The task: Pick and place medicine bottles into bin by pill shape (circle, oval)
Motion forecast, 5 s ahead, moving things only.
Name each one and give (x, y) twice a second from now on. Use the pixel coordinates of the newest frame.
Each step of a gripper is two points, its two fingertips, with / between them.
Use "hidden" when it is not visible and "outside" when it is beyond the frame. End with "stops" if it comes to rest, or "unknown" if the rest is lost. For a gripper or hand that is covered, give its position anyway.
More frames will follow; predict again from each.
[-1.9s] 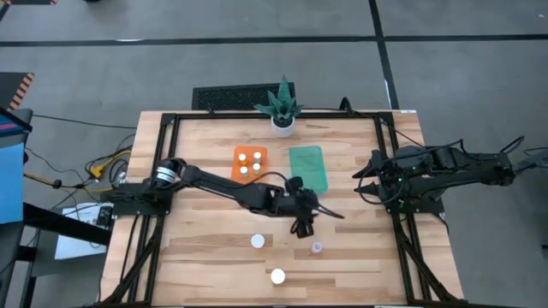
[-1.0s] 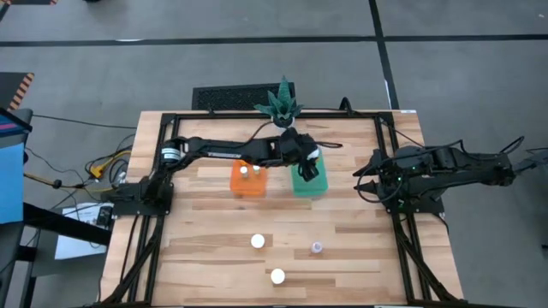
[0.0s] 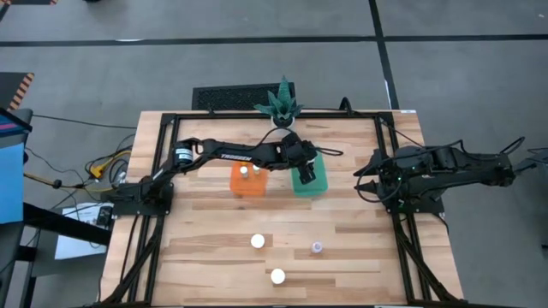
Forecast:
robot's left gripper: (307, 151)/(312, 162) (307, 153)/(311, 163) (308, 152)/(313, 165) (309, 146)/(315, 160) (297, 184)/(300, 201) (268, 225)/(274, 243) (260, 233)/(265, 250) (252, 221)/(258, 237) (261, 228)/(264, 245) stops

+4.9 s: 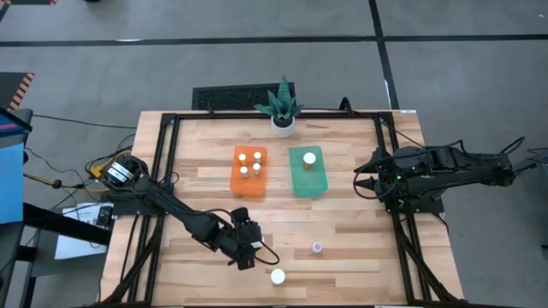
amber bottle with white cap: (258, 241) (258, 241) (258, 241) (258, 241) (276, 213) (297, 171) (301, 166) stops
robot's left gripper: (258, 230)/(260, 247) (259, 233)/(261, 250) (258, 230)/(260, 247) (258, 235)/(259, 247) (272, 208)/(276, 221) (296, 153)/(302, 165) (301, 161)/(305, 172) stops

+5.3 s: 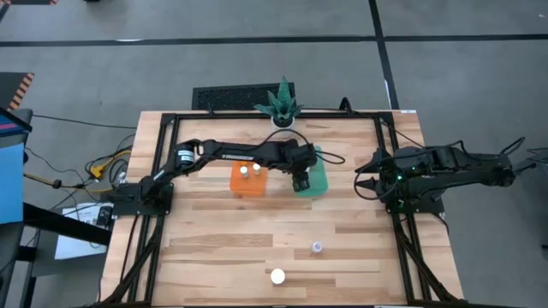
robot's left gripper: (302, 163)/(305, 174) (301, 165)/(303, 175) (299, 162)/(302, 177) (308, 165)/(311, 181) (326, 208)/(324, 227) (327, 233)/(324, 252) (320, 236)/(317, 254) (320, 239)/(318, 251) (322, 242)/(320, 251) (322, 239)/(322, 247) (323, 183)/(325, 192)

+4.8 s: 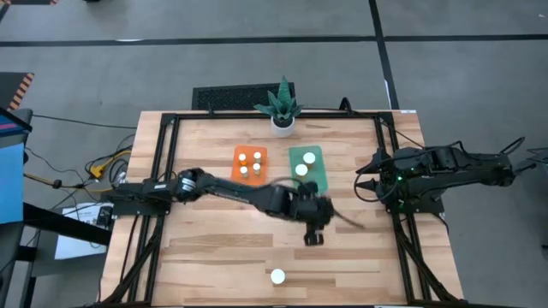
robot's left gripper: (324, 211)/(325, 220) (318, 164)/(320, 172) (317, 166)/(319, 173) (318, 167)/(320, 174) (315, 167)/(317, 174) (315, 166)/(318, 175) (316, 167)/(319, 179) (314, 170)/(318, 183) (297, 239)/(297, 256) (289, 274)/(288, 295) (283, 267)/(281, 290)

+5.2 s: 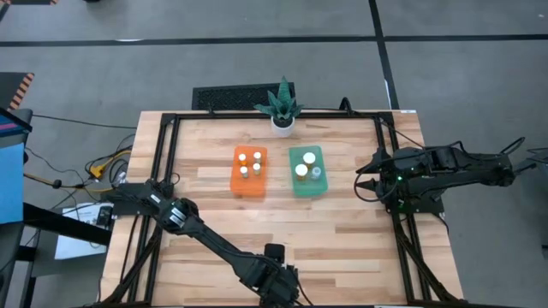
robot's left gripper: (281, 265)/(279, 288) (281, 265)/(278, 286) (279, 271)/(277, 284) (286, 248)/(285, 262) (307, 176)/(309, 189) (312, 167)/(314, 180) (310, 171)/(311, 184) (311, 172)/(312, 184) (308, 175)/(309, 187) (306, 178)/(307, 190) (305, 178)/(305, 190)

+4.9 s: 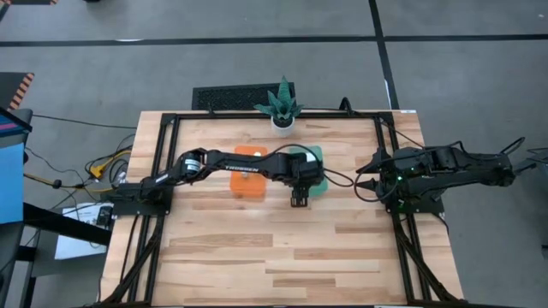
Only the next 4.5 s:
robot's left gripper: (305, 177)/(305, 189) (305, 178)/(305, 191) (310, 172)/(311, 187) (302, 160)/(305, 177) (252, 142)/(257, 160) (214, 160)/(218, 173) (200, 160)/(204, 171) (209, 166)/(212, 176) stops
robot's right gripper: (356, 185)/(357, 173) (356, 185)/(357, 173) (356, 185)/(357, 173) (354, 184)/(354, 171) (350, 174)/(351, 160) (354, 162)/(356, 149) (361, 163)/(362, 152) (343, 171)/(344, 161) stops

